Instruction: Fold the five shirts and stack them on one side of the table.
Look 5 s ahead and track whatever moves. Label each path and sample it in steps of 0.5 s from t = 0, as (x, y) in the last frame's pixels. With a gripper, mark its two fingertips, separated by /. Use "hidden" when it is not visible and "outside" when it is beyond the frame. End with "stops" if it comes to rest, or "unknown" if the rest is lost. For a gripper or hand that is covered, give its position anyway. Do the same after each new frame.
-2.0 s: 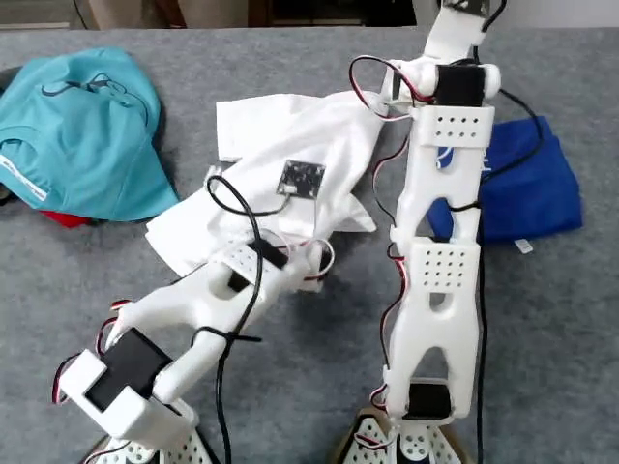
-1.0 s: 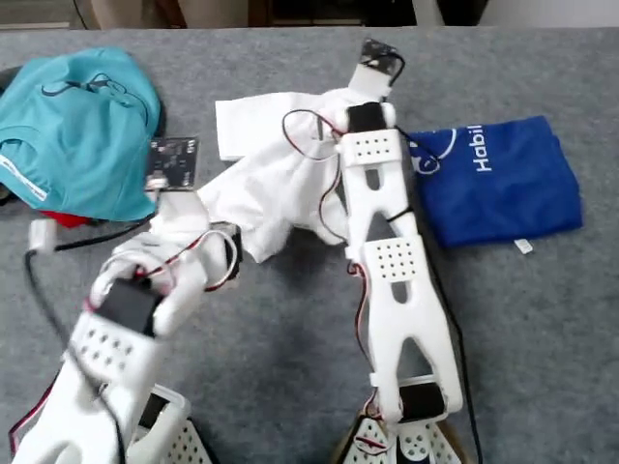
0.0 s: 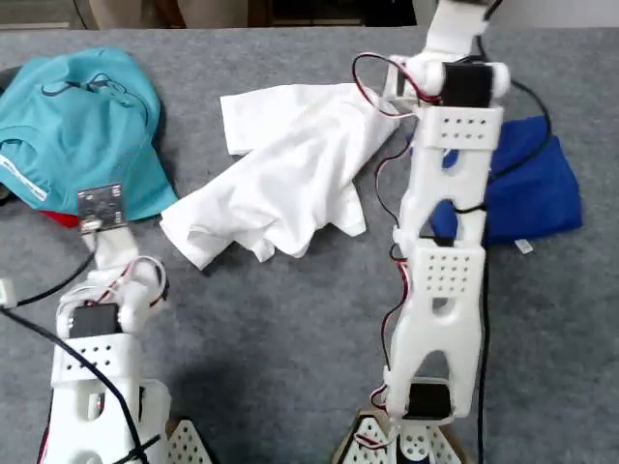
white printed t-shirt: (287, 167) (287, 167) (287, 167) (287, 167) (287, 167) (287, 167) (287, 167) (287, 167) (269, 167) (200, 173) (145, 204)
left gripper: (133, 273)/(160, 273) (162, 270)/(193, 262) (221, 265)/(267, 268) (221, 248)/(263, 251) (226, 245)/(264, 242) (240, 246)/(272, 242) (252, 245)/(279, 241) (265, 249)/(285, 244) (222, 229)/(230, 227) (63, 171)/(72, 167) (0, 206)/(5, 202)
right gripper: (398, 101)/(413, 104) (413, 131)/(434, 131) (415, 200)/(435, 191) (450, 197)/(471, 193) (488, 182)/(512, 184) (490, 179)/(515, 181) (488, 178)/(512, 180) (487, 178)/(512, 180) (471, 188)/(494, 188) (399, 218)/(421, 208) (308, 208)/(329, 192)

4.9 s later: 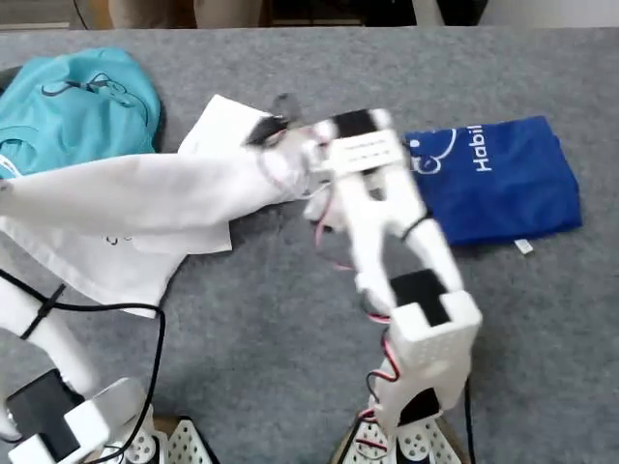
left gripper: (0, 200)/(5, 195) (0, 232)/(4, 227) (0, 245)/(7, 240) stops
right gripper: (318, 211)/(339, 195) (268, 197)/(290, 178) (254, 162)/(276, 142) (282, 134)/(305, 118) (248, 188)/(271, 171) (218, 223)/(243, 204) (202, 247)/(228, 228) (208, 252)/(232, 233) (210, 247)/(230, 232) (212, 244)/(225, 233) (213, 241)/(221, 235)

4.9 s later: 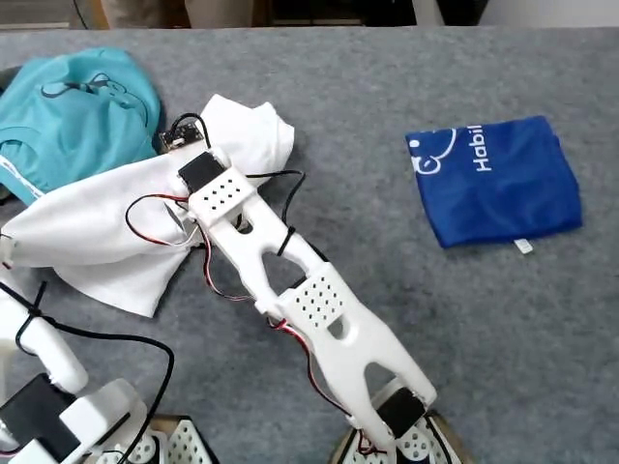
white printed t-shirt: (148, 207) (150, 206) (150, 198) (290, 156) (305, 290) (298, 190) (270, 161) (268, 174) (271, 203) (273, 220) (273, 221)
left gripper: (0, 245)/(7, 240) (0, 245)/(7, 240) (10, 194)/(19, 191) (0, 121)/(10, 120) (0, 224)/(6, 222) (69, 131)/(79, 130) (101, 84)/(111, 81) (112, 104)/(121, 101) (110, 170)/(119, 168) (113, 218)/(123, 217) (126, 237)/(135, 235)
right gripper: (214, 242)/(221, 235) (212, 241)/(220, 234) (263, 137)/(273, 131) (522, 55)/(549, 55) (609, 176)/(617, 180) (484, 15)/(505, 13) (385, 20)/(399, 16) (382, 73)/(395, 68) (374, 156)/(386, 150) (368, 227)/(379, 221) (368, 268)/(378, 262)

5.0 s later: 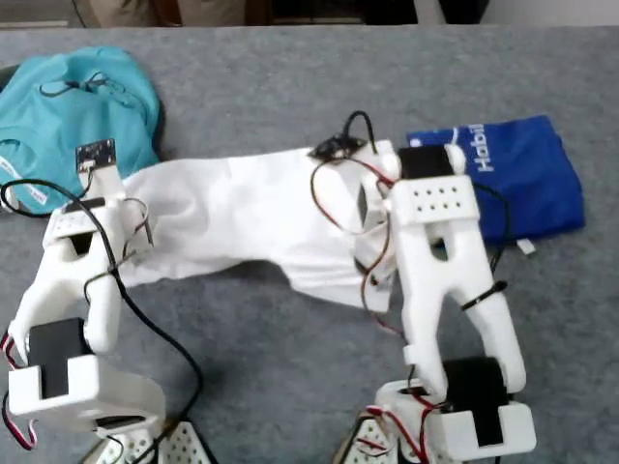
left gripper: (126, 237)/(135, 235) (126, 237)/(137, 235) (122, 244)/(151, 241) (91, 222)/(125, 215) (124, 198)/(143, 188) (116, 197)/(131, 190) (124, 195)/(146, 189) (133, 233)/(153, 228) (128, 221)/(149, 214) (126, 243)/(148, 239) (124, 274)/(148, 273)
right gripper: (368, 268)/(378, 262) (378, 297)/(398, 290) (378, 278)/(402, 267) (378, 217)/(404, 203) (345, 168)/(368, 159) (358, 160)/(376, 154) (369, 142)/(391, 136) (368, 206)/(391, 200) (381, 191)/(400, 186) (379, 189)/(398, 185) (374, 192)/(393, 189)

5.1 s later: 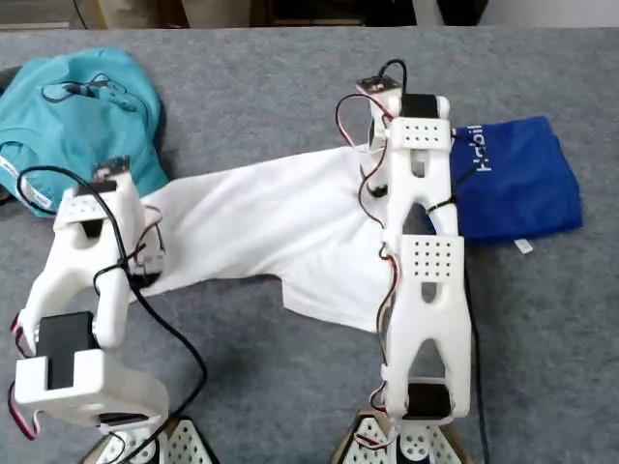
white printed t-shirt: (278, 230) (277, 226) (276, 226) (270, 217) (270, 217) (270, 217) (270, 217) (270, 217) (270, 217) (270, 218) (258, 209)
left gripper: (124, 280)/(148, 279) (114, 229)/(137, 223) (118, 211)/(140, 204) (110, 191)/(130, 185) (110, 199)/(130, 193) (123, 224)/(141, 218) stops
right gripper: (373, 192)/(392, 189) (382, 148)/(400, 143) (368, 176)/(388, 170) (380, 156)/(399, 149) (367, 192)/(382, 174) (346, 284)/(352, 254) (322, 326)/(325, 292) (313, 322)/(317, 294) (311, 305)/(315, 288) (311, 293)/(313, 284) (306, 247)/(309, 239)

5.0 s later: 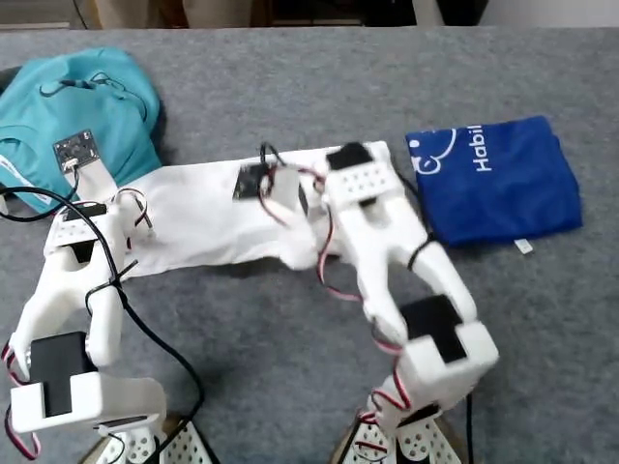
white printed t-shirt: (258, 209) (251, 202) (250, 201) (248, 201) (245, 201) (243, 201) (242, 201) (242, 201) (248, 199) (262, 195) (271, 191)
teal t-shirt: (82, 138) (82, 138) (82, 138) (82, 138) (82, 138) (82, 138) (82, 138) (82, 134) (83, 122) (85, 113) (84, 114)
left gripper: (127, 226)/(143, 218) (127, 226)/(143, 218) (127, 226)/(143, 218) (127, 226)/(143, 218) (127, 226)/(143, 218) (118, 232)/(139, 223) (95, 245)/(127, 233) (98, 245)/(129, 232) (118, 222)/(142, 217) (178, 187)/(189, 187) (191, 164)/(201, 165)
right gripper: (306, 247)/(309, 239) (309, 203)/(311, 194) (307, 189)/(308, 173) (303, 183)/(302, 158) (288, 187)/(287, 161) (296, 191)/(299, 166) (337, 193)/(354, 174) (356, 197)/(378, 180) (366, 200)/(389, 182) (399, 200)/(422, 182) (420, 198)/(443, 181)

